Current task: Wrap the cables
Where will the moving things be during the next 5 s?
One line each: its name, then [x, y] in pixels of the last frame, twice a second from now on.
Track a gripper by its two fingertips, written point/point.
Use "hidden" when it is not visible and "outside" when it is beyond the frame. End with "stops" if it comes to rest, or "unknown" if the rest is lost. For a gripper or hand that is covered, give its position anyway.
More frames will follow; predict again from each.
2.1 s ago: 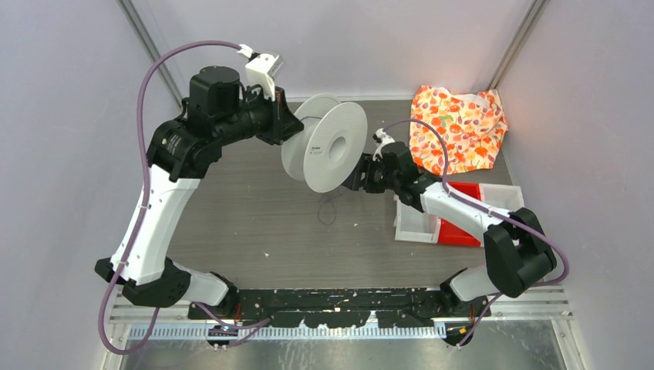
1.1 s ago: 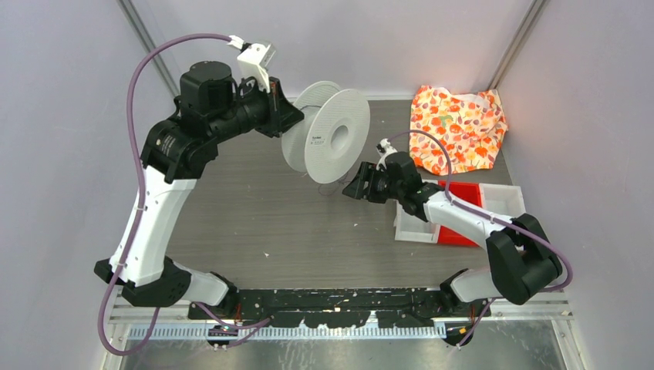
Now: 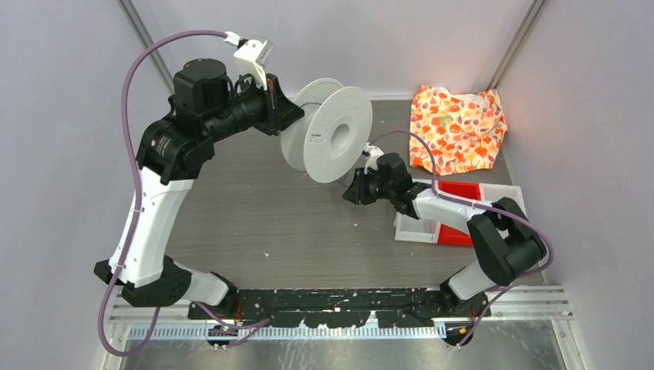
white plastic spool: [326, 130] [292, 100] [285, 108] [280, 119] [311, 160] [326, 196] [322, 191] [317, 147] [309, 128] [311, 152] [324, 186]
thin dark cable: [331, 175] [326, 157] [334, 154] [343, 153] [365, 157] [375, 159] [369, 169] [355, 169] [332, 174] [324, 172] [332, 168]
robot's left gripper: [301, 109]/[303, 110] [269, 83]/[270, 83] [221, 64]/[223, 63] [242, 88]/[243, 87] [318, 149]/[320, 150] [322, 172]/[323, 173] [317, 180]/[318, 181] [293, 113]/[294, 113] [273, 113]/[274, 112] [299, 134]/[300, 134] [317, 162]/[319, 162]
robot's right gripper: [345, 196]/[348, 195] [355, 211]/[355, 211] [369, 228]/[369, 228] [385, 183]/[385, 183] [394, 122]/[394, 122] [409, 122]/[410, 122] [395, 140]/[396, 140] [386, 191]/[386, 191] [353, 219]/[353, 219] [323, 192]/[323, 192] [342, 164]/[342, 164]

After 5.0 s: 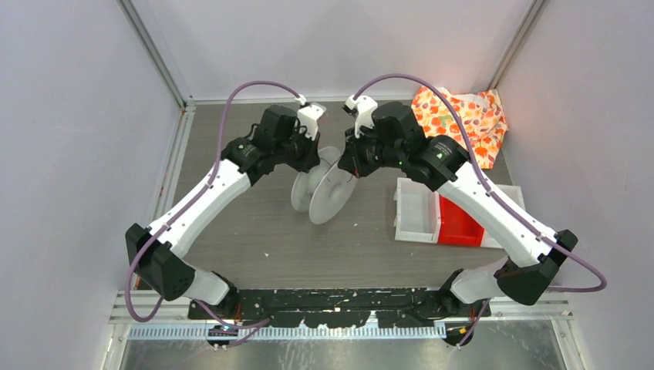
white plastic spool: [324, 185] [321, 201] [326, 202] [325, 191] [324, 173] [322, 163] [321, 158] [321, 157] [318, 160] [317, 172] [309, 191]
thin dark cable: [332, 167] [334, 181] [336, 184] hidden hidden hidden hidden [296, 128] [300, 128] hidden hidden
robot's left gripper: [317, 160]/[318, 161] [318, 179]/[318, 180] [322, 174]/[323, 176] [320, 150]/[321, 150] [321, 150]/[321, 149] [315, 141]/[315, 141] [312, 136]/[312, 135] [314, 135]/[314, 135] [313, 137]/[314, 136] [314, 133]/[315, 133] [321, 153]/[322, 154]
robot's right gripper: [341, 164]/[341, 164] [359, 176]/[359, 176] [360, 181]/[360, 181] [351, 188]/[351, 188] [350, 172]/[350, 172] [342, 163]/[342, 163] [338, 161]/[339, 162] [339, 160]/[340, 161] [345, 154]/[349, 162] [378, 154]/[388, 161] [382, 133]/[393, 135]

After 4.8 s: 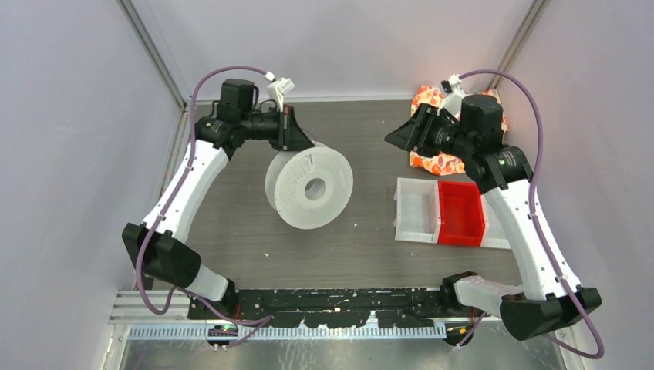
white plastic spool: [309, 186] [309, 201] [300, 199] [303, 198] [305, 199] [305, 199] [305, 198] [314, 188] [323, 167] [326, 153] [327, 142]
thin dark cable: hidden [319, 164] [318, 178] [320, 177] [323, 178] [323, 178] [330, 176] [320, 162] hidden hidden hidden
robot's left gripper: [314, 146]/[315, 146] [324, 165]/[324, 166] [313, 171]/[313, 173] [316, 170]/[316, 172] [317, 172]/[317, 173] [317, 172]/[317, 173] [316, 171]/[316, 173] [312, 153]/[313, 154] [314, 136]/[314, 135] [315, 129]/[315, 128] [311, 125]/[310, 124]
robot's right gripper: [387, 138]/[399, 142] [359, 132]/[369, 132] [370, 157]/[381, 155] [337, 169]/[346, 164] [322, 159]/[330, 154] [317, 159]/[319, 157] [337, 159]/[337, 159] [362, 179]/[362, 179] [369, 175]/[369, 175] [374, 165]/[374, 165] [359, 171]/[359, 171]

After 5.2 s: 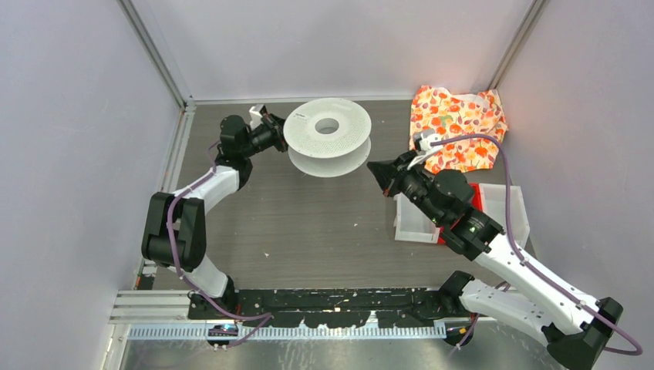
robot's right gripper: [370, 162]/[370, 162] [405, 119]/[414, 120] [369, 126]/[376, 120] [355, 133]/[363, 127] [358, 125]/[358, 125] [366, 135]/[366, 135] [357, 142]/[357, 142] [353, 153]/[353, 153] [355, 155]/[355, 155] [353, 156]/[353, 156] [346, 155]/[346, 155]

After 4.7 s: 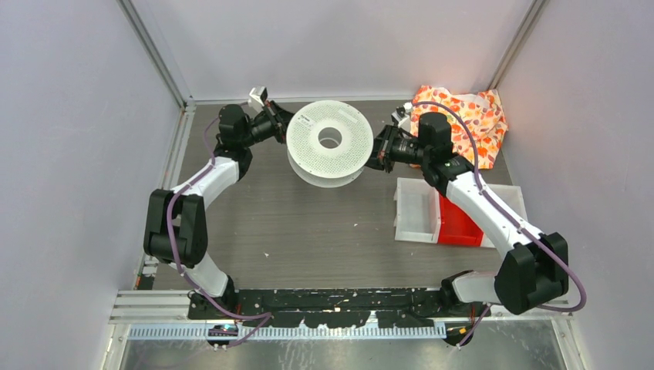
white plastic spool: [329, 143] [327, 143] [325, 143] [324, 145] [321, 153] [317, 163] [315, 172] [311, 170] [307, 173] [308, 180] [316, 187]
robot's left gripper: [313, 121]/[313, 120] [310, 120]/[310, 119] [310, 123]/[310, 122] [310, 123]/[310, 122] [309, 142]/[309, 141] [301, 146]/[301, 145] [302, 165]/[304, 159] [296, 171]/[302, 162] [290, 170]/[299, 162] [293, 176]/[301, 168] [279, 170]/[294, 163]
robot's right gripper: [349, 157]/[349, 158] [344, 151]/[344, 151] [343, 156]/[343, 156] [343, 156]/[343, 156] [334, 168]/[334, 168] [326, 173]/[326, 173] [328, 182]/[328, 182] [327, 180]/[328, 182] [327, 182]/[332, 188] [342, 171]/[353, 181] [348, 172]/[361, 183]

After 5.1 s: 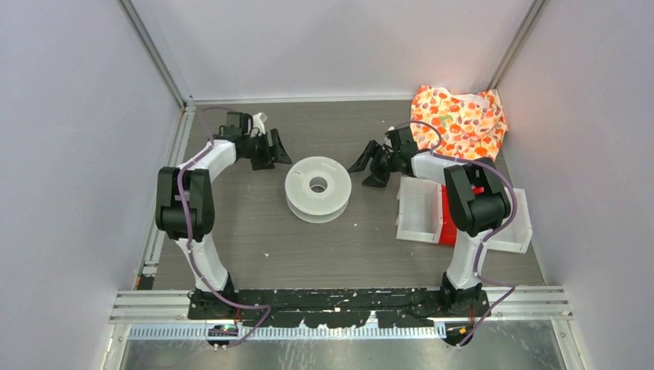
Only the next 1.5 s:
robot's left gripper: [276, 167]/[291, 162] [259, 151]/[277, 146] [241, 164]/[261, 158] [235, 171]/[255, 166]
robot's right gripper: [350, 172]/[363, 183] [362, 152]/[380, 161] [426, 136]/[460, 146] [446, 150]/[481, 162]

